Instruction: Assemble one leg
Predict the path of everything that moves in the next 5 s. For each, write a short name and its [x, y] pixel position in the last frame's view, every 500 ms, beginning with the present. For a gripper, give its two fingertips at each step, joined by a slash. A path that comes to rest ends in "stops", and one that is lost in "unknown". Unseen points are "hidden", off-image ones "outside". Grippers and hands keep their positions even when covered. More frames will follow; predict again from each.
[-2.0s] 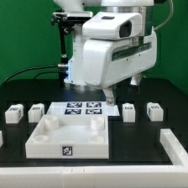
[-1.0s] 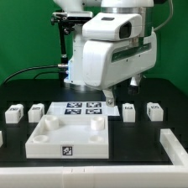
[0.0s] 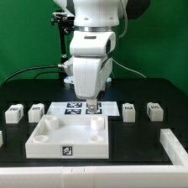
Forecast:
white square tabletop: [70, 136] [70, 136] [70, 136] [70, 136] [69, 137] [73, 138] [89, 139] [117, 147] [124, 151] stops
gripper: [94, 110]/[99, 99] [81, 112]/[81, 103] [79, 126]/[79, 116] [78, 129]/[79, 120] [78, 125]/[78, 124] [78, 125]/[78, 124] [94, 126]/[94, 125] [119, 134]/[118, 132] [124, 136]/[124, 135] [125, 142]/[122, 130] [126, 138]/[124, 126]

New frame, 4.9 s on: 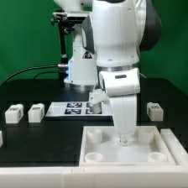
gripper: [125, 142]/[122, 129] [133, 121]/[133, 111] [125, 121]/[139, 112] [135, 114]/[161, 110] [152, 113]/[179, 109] [148, 114]/[174, 112] [146, 114]/[172, 112] [145, 116]/[169, 114] [141, 112]/[165, 110] [149, 113]/[160, 112] [150, 112]/[160, 111]

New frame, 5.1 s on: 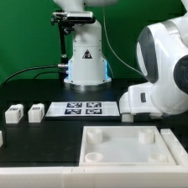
white table leg with tags: [155, 110] [153, 95] [153, 96] [152, 96] [150, 97] [152, 97] [156, 100] [161, 108] [160, 112] [160, 121] [159, 131]
gripper: [150, 111]/[161, 110] [148, 95]/[159, 94] [151, 101]/[163, 100] [142, 95]/[154, 93] [141, 98]/[153, 95] [147, 94]/[160, 91] [147, 97]/[161, 95] [152, 106]/[167, 103] [151, 108]/[166, 105] [151, 119]/[167, 115] [150, 130]/[165, 126]

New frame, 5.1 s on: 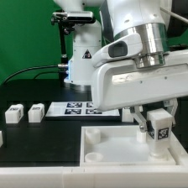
white table leg with tags: [159, 133] [159, 139] [159, 139] [159, 139] [159, 139] [159, 139] [159, 139] [159, 139] [157, 139] [155, 140] [159, 139]
gripper: [150, 131]/[165, 127] [150, 137]/[165, 134] [149, 137]/[165, 134] [140, 139]/[173, 133] [139, 139]/[173, 133] [144, 137]/[177, 128] [139, 134]/[173, 123] [137, 134]/[169, 123] [146, 131]/[161, 126] [146, 130]/[163, 128] [152, 128]/[166, 132]

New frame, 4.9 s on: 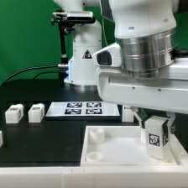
white square tabletop: [126, 151] [129, 150] [129, 150] [129, 150] [129, 150] [130, 150] stops
white table leg with tags: [158, 140] [162, 139] [165, 139] stops
gripper: [150, 128]/[166, 131] [154, 126]/[170, 133] [148, 128]/[186, 132] [151, 135]/[186, 126] [153, 135]/[179, 126] [157, 134]/[172, 129] [156, 133]/[174, 134] [157, 132]/[170, 137] [151, 130]/[182, 139] [147, 134]/[186, 132] [146, 139]/[177, 127]

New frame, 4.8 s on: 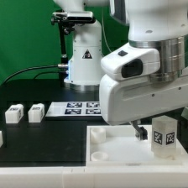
gripper: [146, 137]/[182, 128] [147, 141]/[174, 126] [154, 136]/[167, 130] [155, 135]/[171, 132] [155, 133]/[172, 135] [157, 132]/[171, 137] [146, 133]/[183, 137] [152, 138]/[186, 130] [151, 140]/[180, 129] [158, 137]/[172, 132] [157, 135]/[175, 136]

